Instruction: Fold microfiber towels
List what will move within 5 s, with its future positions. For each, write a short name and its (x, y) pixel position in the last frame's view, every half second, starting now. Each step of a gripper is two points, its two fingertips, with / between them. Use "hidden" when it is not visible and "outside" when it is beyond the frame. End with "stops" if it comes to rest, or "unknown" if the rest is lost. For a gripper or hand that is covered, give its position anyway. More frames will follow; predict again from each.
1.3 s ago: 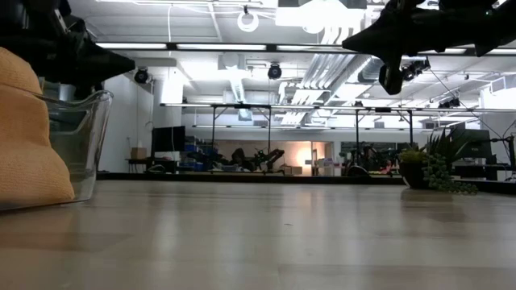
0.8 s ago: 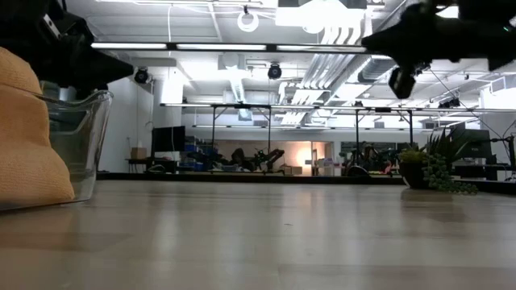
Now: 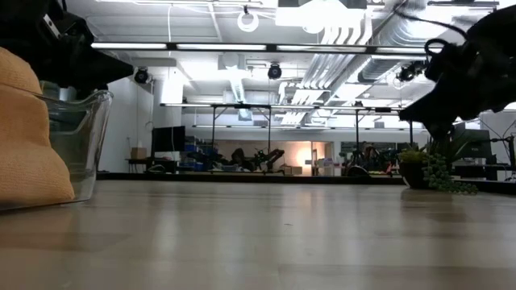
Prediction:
robot's left gripper: (132, 71)/(132, 71) (130, 57)/(130, 57) stops
robot's right gripper: (400, 114)/(400, 114) (400, 120)/(400, 120) (400, 51)/(400, 51) (400, 53)/(400, 53) (409, 68)/(409, 68) (407, 70)/(406, 70) stops

